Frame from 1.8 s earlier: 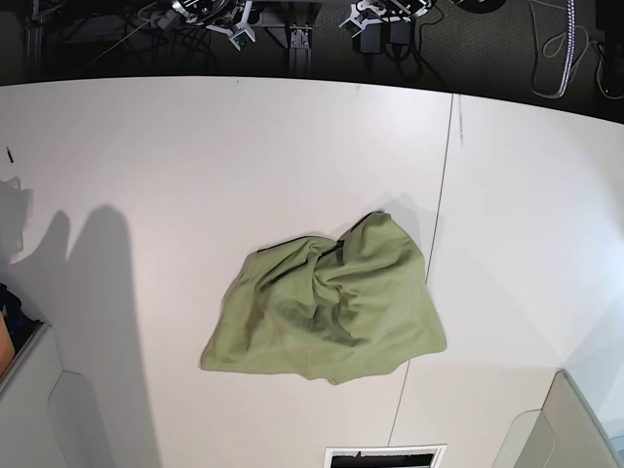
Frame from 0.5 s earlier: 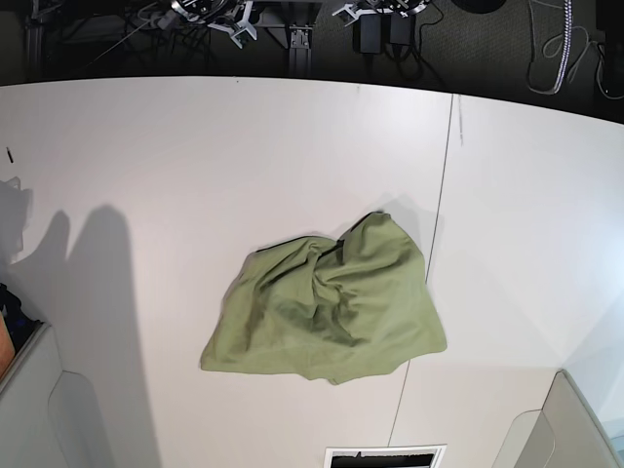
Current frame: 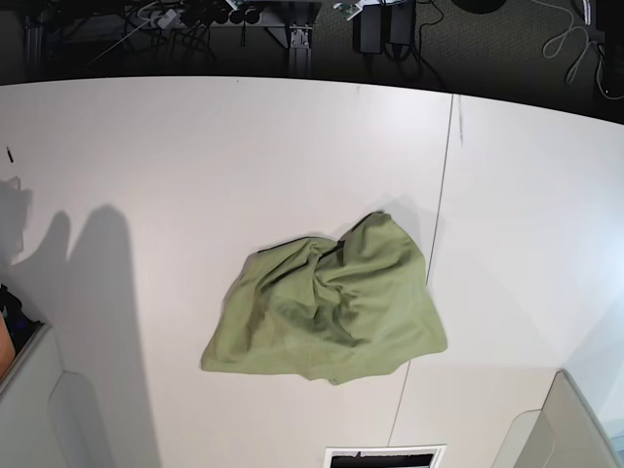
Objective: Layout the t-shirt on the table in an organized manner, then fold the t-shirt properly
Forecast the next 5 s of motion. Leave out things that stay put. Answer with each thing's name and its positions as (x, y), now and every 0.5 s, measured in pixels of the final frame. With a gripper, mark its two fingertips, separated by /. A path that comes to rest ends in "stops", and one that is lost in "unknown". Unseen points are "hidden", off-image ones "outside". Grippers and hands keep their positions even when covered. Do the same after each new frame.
green t-shirt: (330, 307) (330, 307) (330, 309) (330, 310) (316, 296) (279, 266) (254, 254) stops
robot's left gripper: outside (397, 54)/(384, 43) (453, 198)/(419, 174) (424, 290)/(394, 274) (370, 255)/(354, 242) (338, 198)/(325, 186) (349, 228)/(330, 207) (354, 244)/(328, 216) (378, 268)/(352, 247) (402, 265)/(374, 249) (365, 256)/(354, 250)
robot's right gripper: outside (248, 17)/(248, 17) (258, 180)/(258, 180) (304, 265)/(278, 276) (292, 265)/(291, 265) (209, 225)/(208, 225) (189, 248)/(164, 253) (223, 311)/(186, 317) (178, 312)/(145, 312) (141, 320)/(111, 311) (163, 308)/(135, 301)

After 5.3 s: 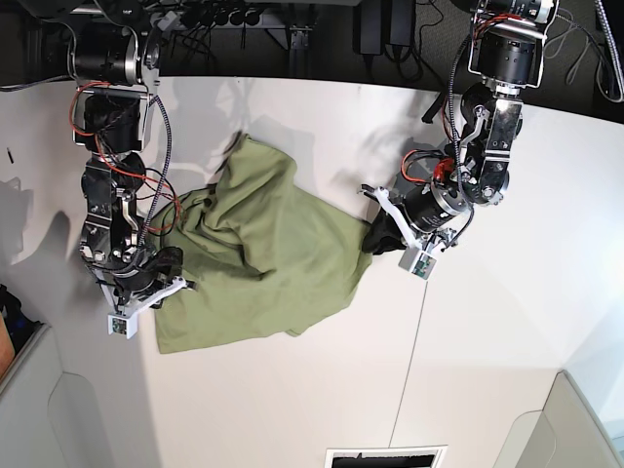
green t-shirt: (254, 254) (253, 260) (226, 250) (207, 191) (212, 191) (216, 190) (220, 191) (249, 200) (296, 209) (303, 211) (311, 212)
robot's left gripper: (359, 250)/(357, 249) (352, 283)/(350, 281) (290, 228)/(288, 224) (191, 68)/(188, 38) (251, 194)/(236, 157) (257, 254)/(240, 235) (259, 248)/(257, 245) (381, 341)/(378, 340) (436, 339)/(415, 330) (400, 270)/(375, 255) (395, 279)/(366, 257)
robot's right gripper: (162, 308)/(159, 307) (156, 338)/(155, 338) (105, 284)/(105, 284) (86, 239)/(63, 230) (55, 253)/(36, 245) (162, 239)/(148, 238) (165, 210)/(165, 210) (115, 210)/(114, 210) (111, 221)/(103, 219) (156, 222)/(149, 221) (206, 232)/(191, 232)

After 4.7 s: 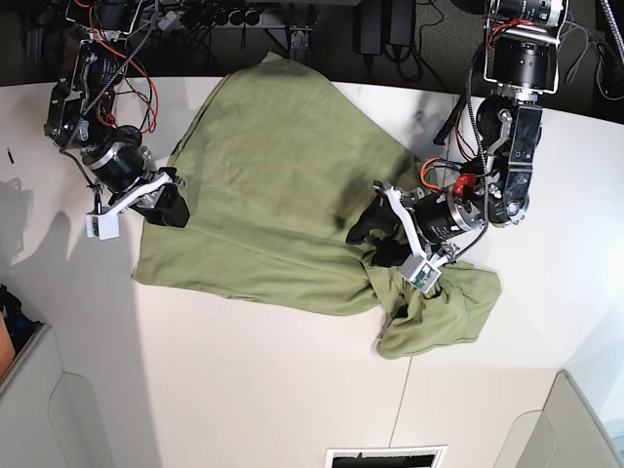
green t-shirt: (306, 211) (314, 213) (306, 211) (297, 210) (285, 210) (285, 210) (285, 211) (285, 213) (292, 217) (298, 217) (301, 216)
robot's left gripper: (371, 265)/(344, 242) (395, 281)/(365, 259) (378, 269)/(376, 268) (402, 310)/(401, 309) (356, 275)/(327, 241) (350, 281)/(323, 254) (353, 280)/(344, 272) (406, 328)/(403, 325) (484, 242)/(453, 229) (476, 323)/(442, 312) (451, 333)/(422, 322)
robot's right gripper: (185, 227)/(171, 225) (218, 227)/(202, 228) (216, 220)/(214, 220) (179, 217)/(178, 218) (173, 221)/(172, 221) (173, 221)/(172, 221) (173, 221)/(172, 221) (172, 219)/(171, 219) (171, 220)/(170, 220) (178, 232)/(177, 232) (197, 246)/(185, 247)

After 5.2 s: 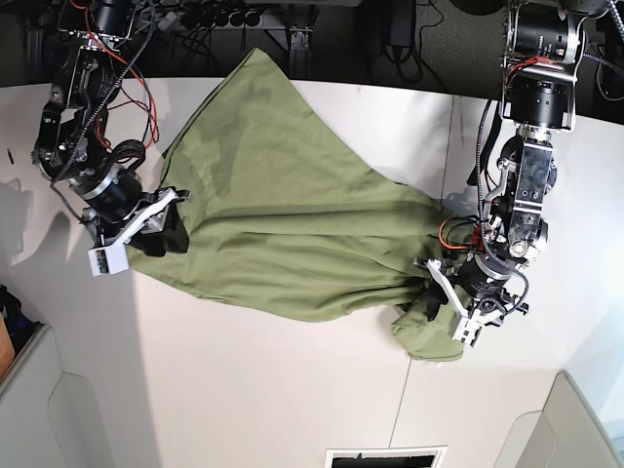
green t-shirt: (301, 216) (301, 216) (293, 218) (272, 239) (266, 240) (265, 238) (265, 238) (265, 238) (264, 240) (274, 246) (271, 243)
robot's left gripper: (448, 335)/(420, 323) (407, 330)/(381, 311) (436, 335)/(435, 334) (514, 307)/(510, 304) (531, 281)/(515, 276) (491, 260)/(466, 250) (490, 257)/(461, 246) (458, 273)/(431, 263) (452, 279)/(451, 279) (450, 273)/(449, 273) (487, 279)/(463, 285)
robot's right gripper: (186, 251)/(167, 253) (205, 263)/(185, 267) (225, 224)/(224, 224) (167, 226)/(166, 226) (169, 233)/(153, 234) (238, 180)/(221, 188) (241, 126)/(221, 140) (230, 136)/(214, 147) (224, 143)/(223, 143) (238, 165)/(237, 166) (227, 144)/(226, 144)

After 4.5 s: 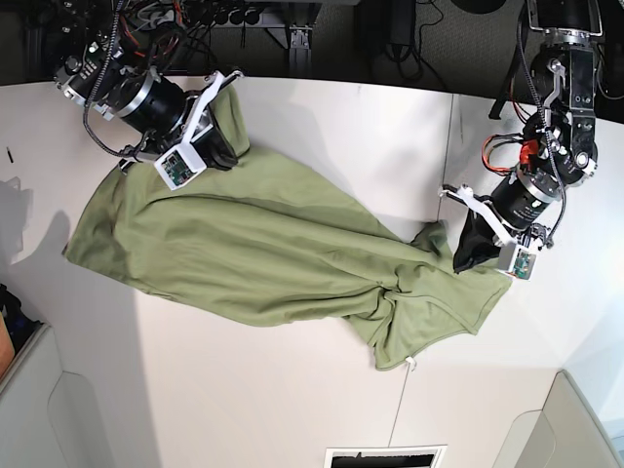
green t-shirt: (274, 246) (271, 243) (269, 240) (282, 244) (300, 250) (318, 255) (318, 256) (318, 256) (318, 256) (320, 251) (323, 246)
robot's left gripper: (450, 273)/(449, 273) (487, 279)/(463, 285) (457, 287)/(455, 287) (535, 321)/(534, 321) (558, 386)/(556, 385) (389, 396)/(360, 387) (492, 318)/(468, 310) (494, 240)/(469, 230) (477, 239)/(450, 229) (480, 246)/(478, 245) (509, 296)/(506, 295)
robot's right gripper: (238, 165)/(237, 166) (227, 144)/(226, 144) (228, 148)/(227, 149) (254, 137)/(253, 138) (201, 200)/(200, 200) (129, 238)/(84, 244) (143, 183)/(100, 190) (118, 137)/(77, 140) (134, 155)/(98, 156) (135, 165)/(133, 166) (116, 226)/(82, 229)

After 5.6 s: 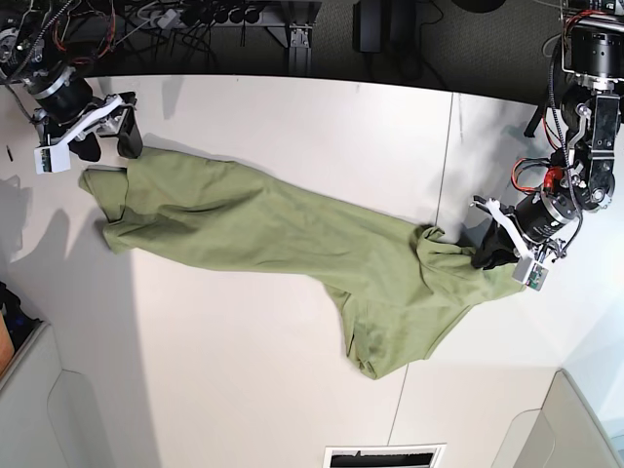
green t-shirt: (318, 246) (318, 245) (313, 230) (308, 213) (304, 202) (306, 203) (308, 204) (311, 205) (313, 205) (314, 203) (316, 200)
robot's left gripper: (472, 271)/(470, 269) (475, 266)/(472, 265) (498, 227)/(496, 225) (507, 229)/(492, 215) (385, 239)/(371, 220) (212, 103)/(206, 79) (214, 108)/(205, 88) (255, 74)/(249, 61) (297, 91)/(291, 78) (394, 263)/(381, 253) (410, 233)/(397, 223)
robot's right gripper: (135, 160)/(101, 162) (169, 163)/(168, 163) (115, 125)/(113, 126) (114, 118)/(86, 124) (59, 153)/(55, 153) (60, 147)/(60, 147) (88, 171)/(87, 171) (89, 225)/(89, 224) (69, 273)/(57, 271) (89, 239)/(72, 235) (109, 263)/(108, 263)

